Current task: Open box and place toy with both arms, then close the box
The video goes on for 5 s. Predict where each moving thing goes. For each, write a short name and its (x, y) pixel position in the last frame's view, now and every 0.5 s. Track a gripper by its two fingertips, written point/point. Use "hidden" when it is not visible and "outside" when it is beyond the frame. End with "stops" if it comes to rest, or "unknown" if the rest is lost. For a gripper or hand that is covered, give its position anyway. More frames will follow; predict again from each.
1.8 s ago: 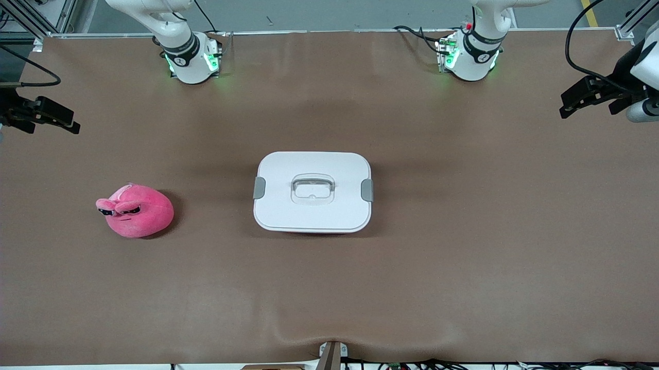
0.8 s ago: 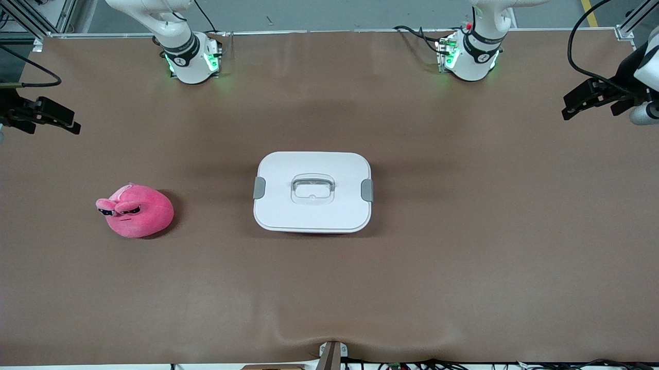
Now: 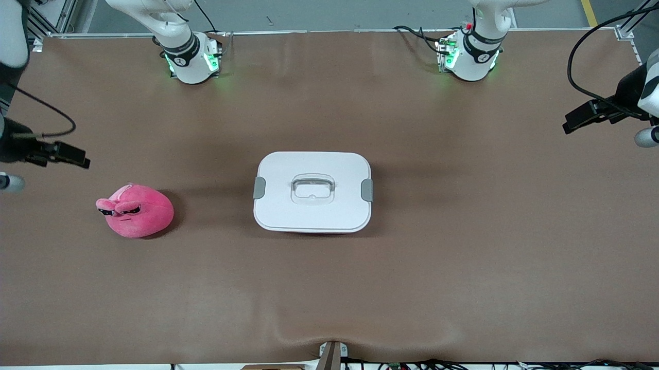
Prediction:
robot's left gripper: (567, 130)/(608, 121) (557, 149)/(596, 138) (544, 170)/(578, 154) (509, 185)/(537, 163) (472, 192)/(494, 165) (433, 197)/(449, 167) (396, 196)/(409, 165) (373, 192)/(380, 161) (348, 191)/(352, 160) (334, 192)/(337, 162) (322, 186)/(324, 157)
robot's right gripper: (48, 162)/(87, 163) (53, 175)/(91, 177) (66, 179)/(103, 180) (87, 188)/(122, 189) (69, 183)/(101, 187) (84, 199)/(115, 194) (87, 206)/(116, 188) (102, 213)/(121, 185) (116, 223)/(127, 193) (123, 223)/(131, 199) (130, 215)/(131, 210)

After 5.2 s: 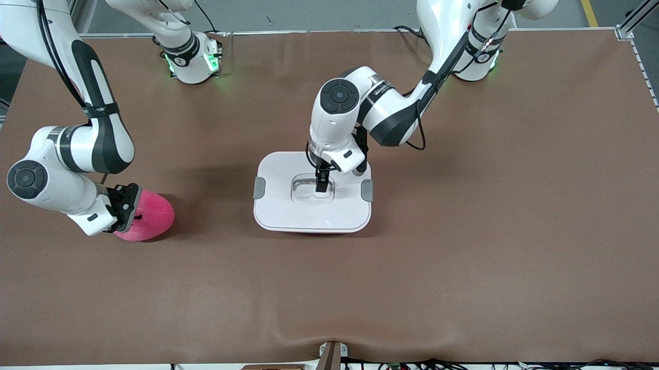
pink plush toy: (138, 215) (142, 220) (144, 221) (142, 222) (141, 223) (133, 226) (127, 225) (147, 218) (159, 216) (170, 215) (175, 216)
white box lid with handle: (312, 192) (312, 192) (312, 192) (312, 192) (312, 192) (312, 192) (312, 190) (312, 190) (312, 190) (314, 191) (326, 194)
robot's left gripper: (319, 187)/(320, 158) (321, 195)/(322, 166) (313, 189)/(315, 164) (316, 190)/(318, 171) (314, 185)/(315, 175) (315, 183)/(315, 179) (314, 183)/(314, 181) (314, 183)/(314, 181) (314, 184)/(314, 182) (314, 184)/(314, 182) (328, 187)/(328, 185)
robot's right gripper: (130, 216)/(131, 212) (132, 218)/(133, 214) (134, 218)/(135, 214) (137, 218)/(138, 214) (130, 219)/(131, 215) (119, 221)/(120, 217) (111, 219)/(113, 214) (134, 214)/(137, 210) (150, 211)/(154, 208) (157, 211)/(161, 209) (159, 211)/(163, 210)

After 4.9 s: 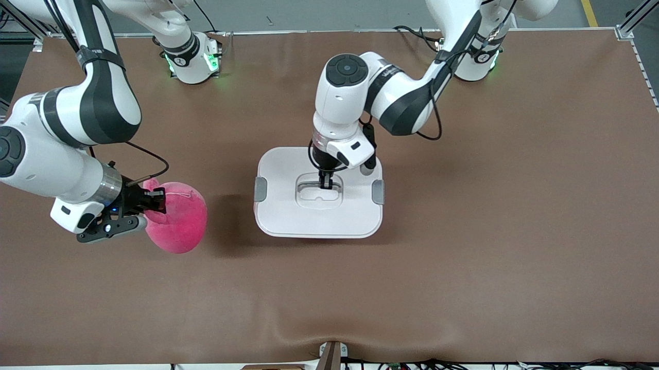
pink plush toy: (173, 216) (190, 212) (250, 196) (284, 182) (286, 185) (288, 187) (297, 190) (311, 192) (322, 194) (320, 194) (310, 193)
white box lid with handle: (319, 192) (354, 202) (399, 221) (422, 233) (438, 234) (455, 235) (459, 235) (461, 233) stops
robot's left gripper: (322, 186)/(322, 184) (357, 196)/(357, 193) (400, 213)/(399, 211) (427, 227)/(426, 225) (441, 226)/(441, 224) (458, 229)/(458, 226) (461, 227)/(460, 224) (465, 227)/(465, 224) (471, 223)/(471, 221) stops
robot's right gripper: (159, 211)/(163, 210) (175, 209)/(179, 208) (244, 187)/(248, 187) (277, 174)/(281, 174) (282, 174)/(287, 174) (282, 180)/(286, 181) (286, 184)/(289, 184) (316, 187)/(319, 188) (333, 192)/(337, 192) (336, 190)/(347, 190) (320, 191)/(348, 191)

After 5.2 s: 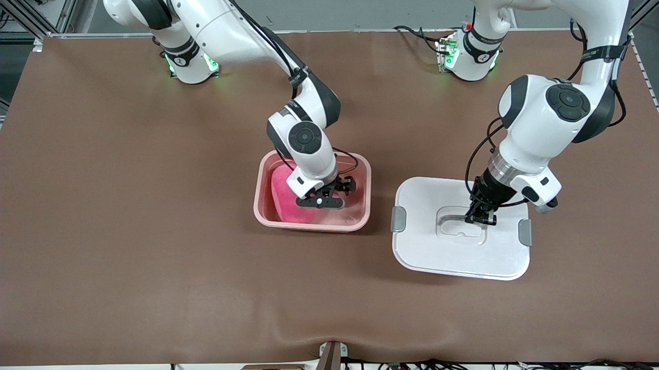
white box lid with handle: (461, 228) (461, 228) (448, 225) (421, 216) (395, 208) (371, 204) (350, 199) (335, 197) (328, 194) (322, 192) (317, 190)
robot's left gripper: (469, 222)/(469, 220) (469, 222)/(469, 220) (457, 219)/(457, 217) (429, 210)/(429, 208) (400, 201)/(400, 199) (375, 196)/(375, 194) (353, 193)/(353, 191) (339, 189)/(339, 187) (330, 185)/(330, 183) (321, 182)/(322, 180) (320, 181)/(320, 180)
robot's right gripper: (318, 192)/(346, 192) (299, 194)/(329, 197) (205, 198)/(238, 200) (110, 192)/(143, 190) (50, 153)/(90, 149) (40, 135)/(81, 133) (40, 125)/(81, 123) (43, 128)/(84, 125) (48, 130)/(89, 127) (52, 130)/(92, 127) (54, 132)/(95, 129)

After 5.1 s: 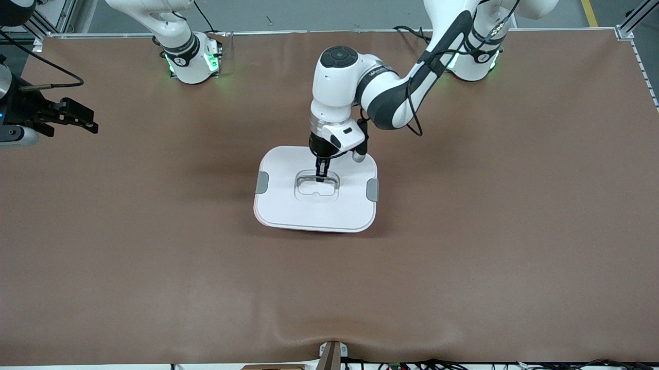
robot's left gripper: (319, 181)/(319, 179) (314, 179)/(314, 177) (314, 181)/(314, 180) (315, 183)/(315, 181) (315, 183)/(315, 182) (313, 182)/(314, 180) (314, 182)/(315, 181) (314, 182)/(315, 181) (315, 184)/(316, 179) (314, 191)/(317, 170) (319, 195)/(322, 171)
robot's right gripper: (55, 133)/(95, 129) (60, 135)/(100, 131) (59, 135)/(100, 132) (60, 135)/(100, 132) (60, 135)/(100, 132) (61, 135)/(101, 132) (61, 135)/(102, 132) (60, 138)/(100, 135) (47, 135)/(88, 133) (30, 131)/(73, 129) (23, 124)/(63, 124)

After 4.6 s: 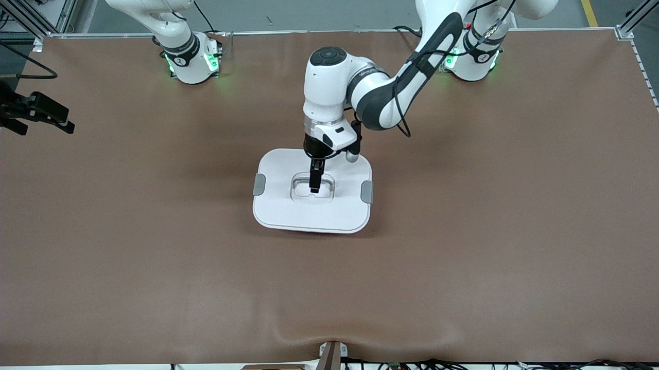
robot's left gripper: (314, 192)/(318, 169) (325, 199)/(326, 175) (339, 210)/(339, 185) (356, 219)/(359, 194) (378, 224)/(384, 197) (402, 228)/(413, 201) (433, 232)/(450, 206) (454, 233)/(477, 210) (488, 233)/(513, 213) (508, 221)/(538, 206) (535, 189)/(572, 180)

